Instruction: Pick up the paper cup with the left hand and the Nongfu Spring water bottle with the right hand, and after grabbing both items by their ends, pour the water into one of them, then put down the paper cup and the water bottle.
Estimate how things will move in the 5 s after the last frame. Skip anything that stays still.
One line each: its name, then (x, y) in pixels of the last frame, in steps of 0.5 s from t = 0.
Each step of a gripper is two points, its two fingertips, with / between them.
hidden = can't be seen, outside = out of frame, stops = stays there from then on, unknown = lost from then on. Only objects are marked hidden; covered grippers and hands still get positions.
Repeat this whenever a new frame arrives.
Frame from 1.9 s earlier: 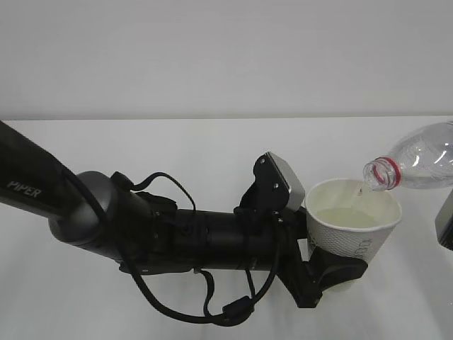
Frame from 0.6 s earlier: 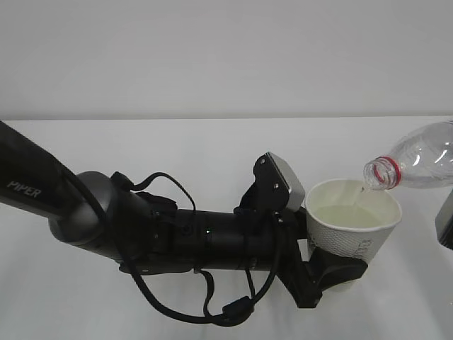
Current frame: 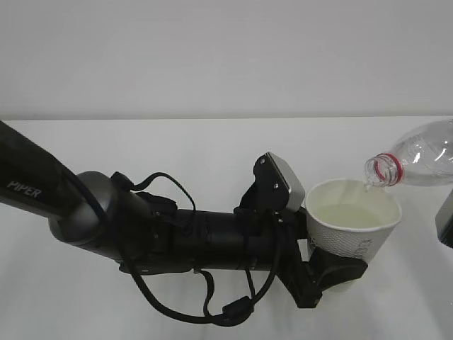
white paper cup: (350, 232) (349, 228) (348, 225) (348, 225) (349, 224) (349, 224) (349, 224) (349, 223) (350, 222) (350, 219) (349, 216)
clear water bottle with red label: (423, 155) (426, 153) (429, 148) (436, 135) (445, 146) (447, 164) (443, 171) (440, 164) (438, 151) (429, 135) (416, 133)
robot's left gripper: (349, 228)/(374, 260) (348, 222)/(373, 252) (348, 222)/(374, 251) (348, 222)/(373, 252) (349, 220)/(375, 250) (349, 220)/(375, 250) (349, 220)/(375, 250) (349, 220)/(375, 250) (353, 217)/(379, 247) (353, 217)/(379, 246) (351, 212)/(378, 240)
robot's right gripper: outside (452, 154)/outside (452, 159)/outside (450, 157)/outside (448, 154)/outside (447, 148)/outside (447, 150)/outside (438, 161)/outside (419, 151)/(449, 153) (401, 148)/(428, 149) (386, 144)/(411, 145)

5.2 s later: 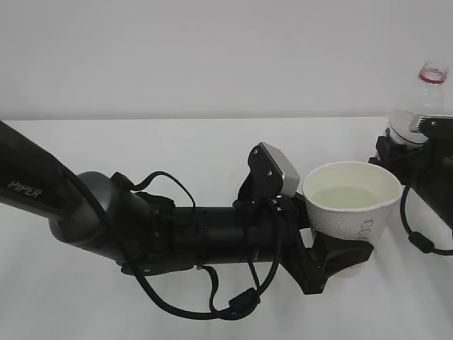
white paper cup: (349, 215) (349, 215) (349, 215) (349, 215) (349, 214) (349, 214) (349, 214) (347, 212) (339, 202) (316, 179) (272, 158)
robot's left gripper: (351, 212)/(378, 240) (351, 212)/(378, 240) (351, 212)/(378, 240) (351, 211)/(377, 239) (351, 211)/(377, 239) (350, 211)/(377, 238) (350, 209)/(377, 237) (349, 208)/(376, 235) (342, 200)/(370, 223) (314, 173)/(342, 192) (267, 154)/(294, 168)
robot's right gripper: (384, 151)/(409, 152) (382, 153)/(411, 154) (380, 151)/(419, 153) (377, 150)/(416, 152) (383, 144)/(424, 145) (386, 160)/(428, 162) (402, 156)/(448, 158) (419, 148)/outside (421, 161)/outside (419, 162)/outside (416, 163)/outside

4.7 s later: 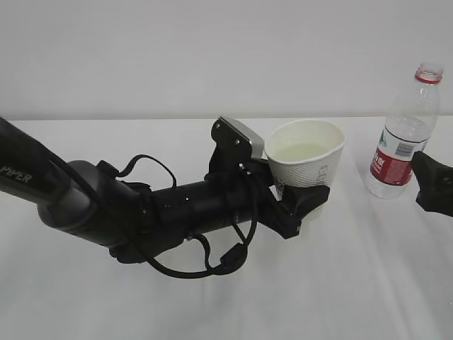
white paper cup: (306, 168) (253, 153) (210, 150) (170, 154) (133, 147) (105, 146) (100, 150) stops
robot's left gripper: (303, 165)/(331, 183) (247, 151)/(274, 163) (200, 151)/(227, 158) (163, 160)/(192, 164) (123, 159)/(153, 155) (94, 154)/(124, 149) (94, 161)/(123, 157) (94, 161)/(123, 157) (93, 161)/(124, 157) (89, 163)/(128, 158) (77, 181)/(118, 178)

